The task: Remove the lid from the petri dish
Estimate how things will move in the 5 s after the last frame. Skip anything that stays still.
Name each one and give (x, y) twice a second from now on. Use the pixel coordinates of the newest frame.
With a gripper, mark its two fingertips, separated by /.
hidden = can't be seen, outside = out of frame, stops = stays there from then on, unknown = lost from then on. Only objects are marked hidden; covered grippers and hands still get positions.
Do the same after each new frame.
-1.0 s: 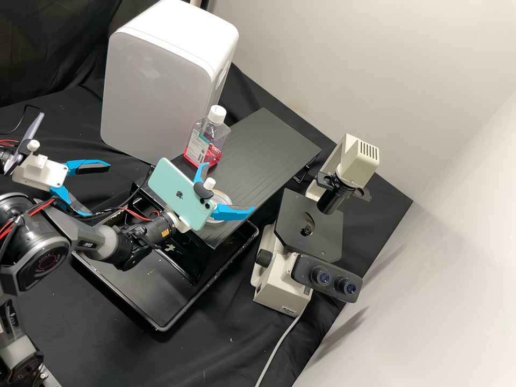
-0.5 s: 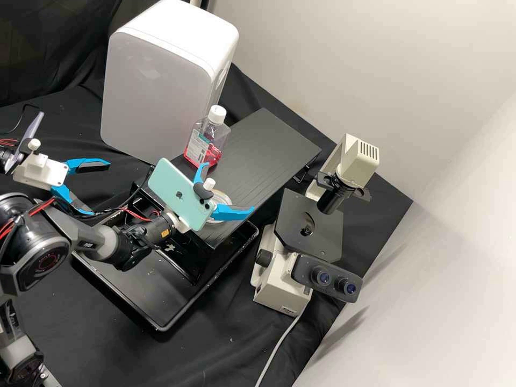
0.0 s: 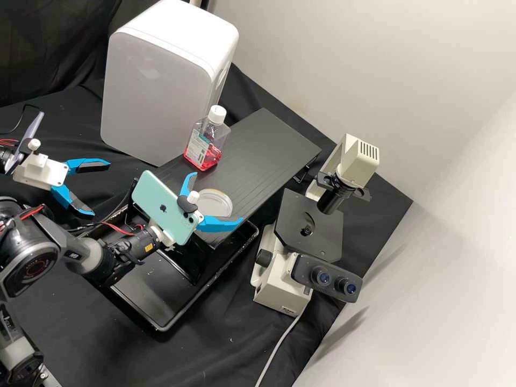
robot's right gripper: (238, 221)/(195, 177) (231, 225)/(188, 182) (228, 224)/(184, 183) (236, 220)/(192, 178) (238, 220)/(195, 178) (237, 222)/(194, 181) (240, 226)/(198, 183) (238, 219)/(205, 185) (238, 218)/(205, 185) (238, 218)/(205, 185) (231, 207)/(196, 175)

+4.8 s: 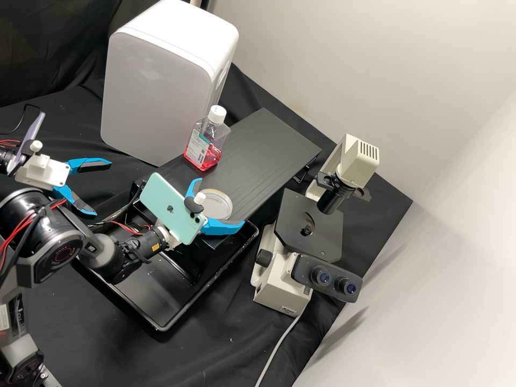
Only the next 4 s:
clear petri dish lid: (213, 204) (215, 205) (216, 206) (216, 205) (212, 202) (202, 193) (192, 184) (184, 177) (182, 177)
robot's right gripper: (238, 219)/(205, 185) (238, 218)/(205, 185) (238, 218)/(205, 185) (231, 209)/(197, 176) (220, 200)/(184, 169) (206, 183)/(166, 156) (204, 186)/(164, 160) (208, 193)/(157, 160) (208, 192)/(157, 160)

